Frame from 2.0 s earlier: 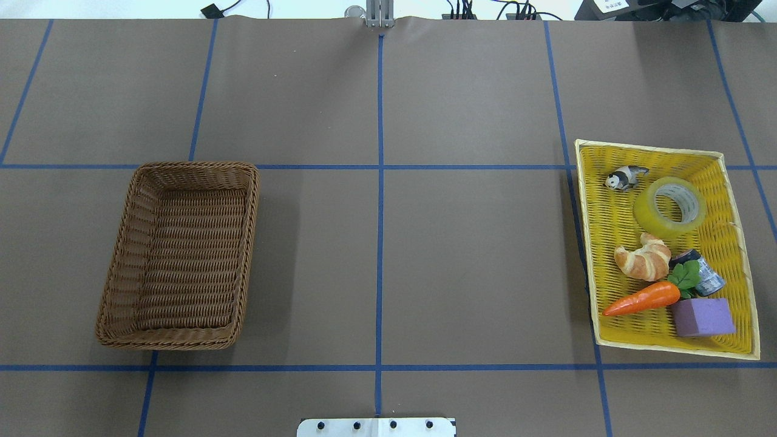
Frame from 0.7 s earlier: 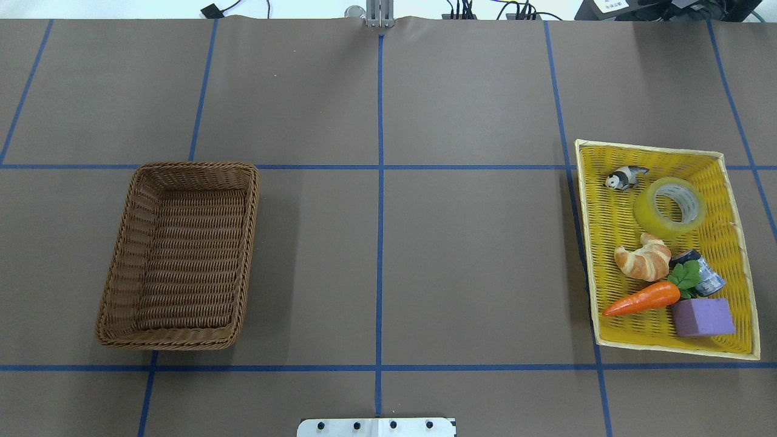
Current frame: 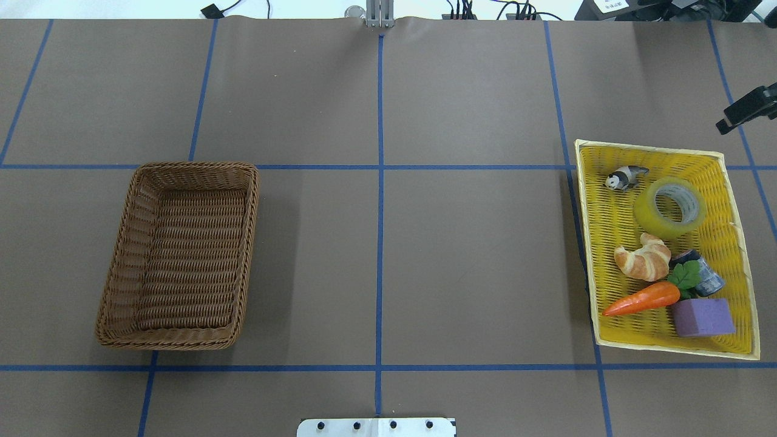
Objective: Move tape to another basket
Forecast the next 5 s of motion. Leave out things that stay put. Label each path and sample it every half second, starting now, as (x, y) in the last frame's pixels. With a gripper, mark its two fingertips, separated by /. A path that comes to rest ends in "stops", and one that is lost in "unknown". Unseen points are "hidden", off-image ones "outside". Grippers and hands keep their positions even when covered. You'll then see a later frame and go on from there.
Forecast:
yellow tape roll: (670, 208) (670, 208) (670, 208) (670, 208) (670, 208) (667, 193) (667, 157) (640, 125) (574, 100) (542, 93) (510, 111)
robot's left gripper: outside outside outside outside outside outside outside outside outside outside (57, 127)/(64, 112)
robot's right gripper: (720, 131)/(763, 117) (673, 170)/(710, 154) (678, 191)/(708, 170) (678, 206)/(706, 185) (676, 216)/(700, 197) (684, 203)/(691, 198) (697, 163)/(704, 159) (651, 107)/(660, 106) (584, 98)/(592, 100) (564, 100)/(570, 103) (528, 122)/(533, 126)

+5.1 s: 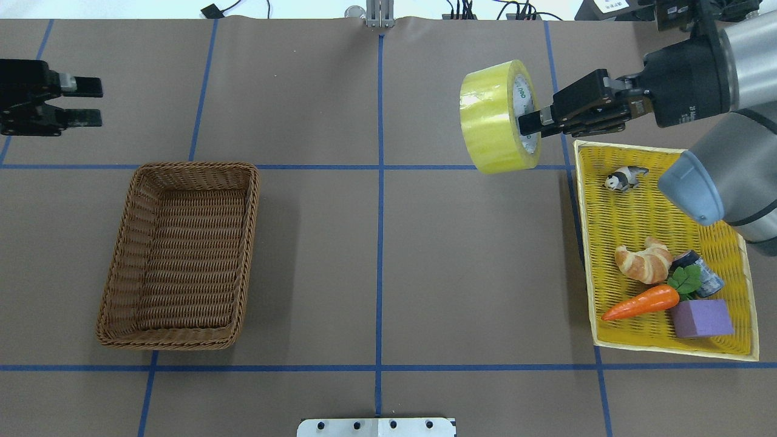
yellow tape roll: (500, 117) (445, 160) (404, 203) (397, 227) (391, 236) (384, 247) (359, 233) (291, 150) (213, 125) (181, 150) (170, 191)
robot's left gripper: (96, 129)/(98, 105) (231, 142)/(221, 94) (339, 203)/(331, 155) (360, 224)/(355, 177) (376, 237)/(373, 193) (377, 238)/(377, 228) (360, 251)/(361, 243) (290, 153)/(292, 143) (215, 123)/(223, 117) (178, 146)/(187, 145) (184, 204)/(195, 205)
robot's right gripper: (519, 127)/(524, 132) (459, 173)/(464, 177) (425, 210)/(429, 214) (417, 233)/(422, 236) (411, 246)/(415, 249) (405, 228)/(419, 241) (439, 197)/(456, 216) (547, 112)/(567, 126) (638, 31)/(671, 36) (716, 37)/(761, 23) (760, 83)/outside

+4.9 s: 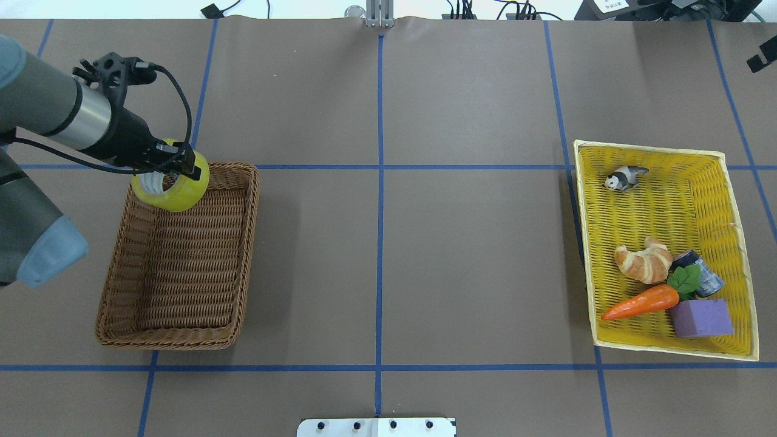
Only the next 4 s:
yellow tape roll: (170, 176) (173, 222) (187, 240) stops
robot's left gripper: (182, 187)/(192, 187) (182, 234)/(192, 235) (145, 240)/(181, 243) outside/(49, 214) outside outside outside stops
robot's right gripper: (751, 70)/outside (773, 107)/outside outside outside outside outside outside outside outside

